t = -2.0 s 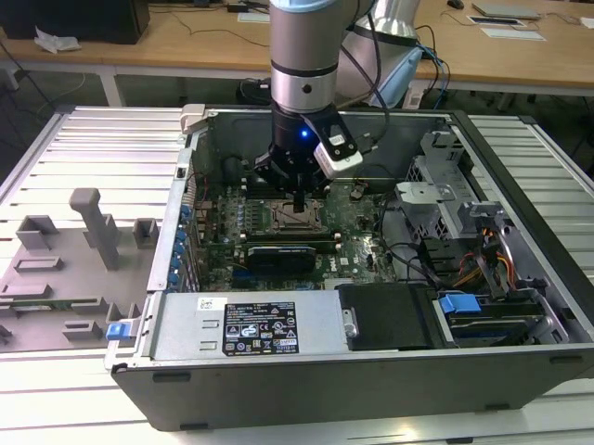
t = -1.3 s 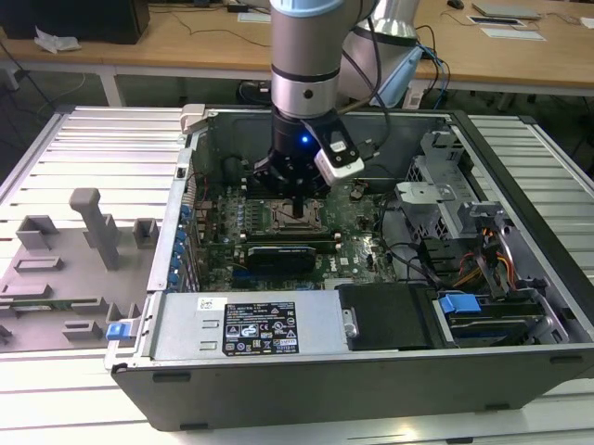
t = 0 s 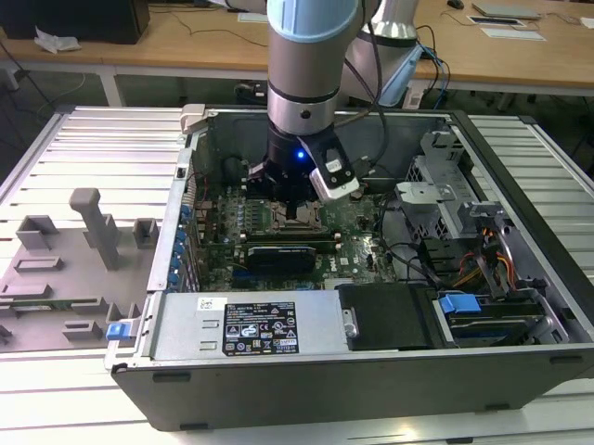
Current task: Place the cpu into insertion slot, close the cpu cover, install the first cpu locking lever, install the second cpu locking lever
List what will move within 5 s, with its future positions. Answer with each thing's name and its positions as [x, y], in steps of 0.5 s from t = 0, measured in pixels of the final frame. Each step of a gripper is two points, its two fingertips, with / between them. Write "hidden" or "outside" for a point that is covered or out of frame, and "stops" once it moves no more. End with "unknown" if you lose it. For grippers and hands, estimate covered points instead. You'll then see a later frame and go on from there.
gripper: [292, 215]/[291, 215] [289, 218]/[289, 218] [284, 223]/[283, 223] [277, 226]/[277, 226] [274, 227]/[274, 227] [274, 228]/[273, 228] [271, 228]/[271, 228] stops

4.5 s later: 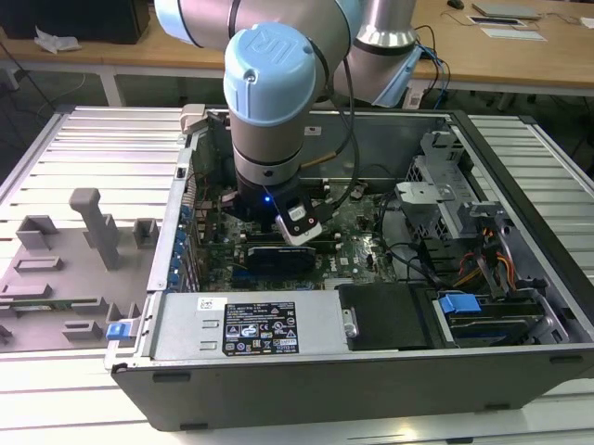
gripper: [267, 228]/[267, 228] [267, 227]/[267, 227] [267, 227]/[267, 227] [267, 228]/[267, 228] [267, 229]/[267, 229] [267, 226]/[267, 226] [267, 220]/[267, 220] [267, 219]/[267, 219] [281, 219]/[280, 219] [295, 219]/[295, 219] [296, 220]/[296, 220]

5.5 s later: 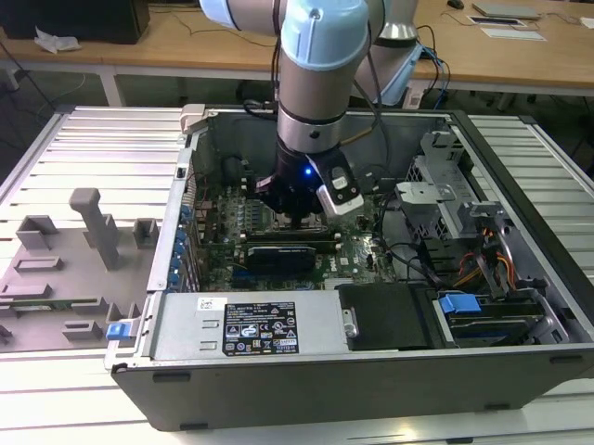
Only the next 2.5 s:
gripper: [296, 226]/[296, 226] [296, 220]/[295, 220] [296, 212]/[295, 212] [296, 201]/[296, 201] [297, 194]/[297, 194] [297, 194]/[297, 194]

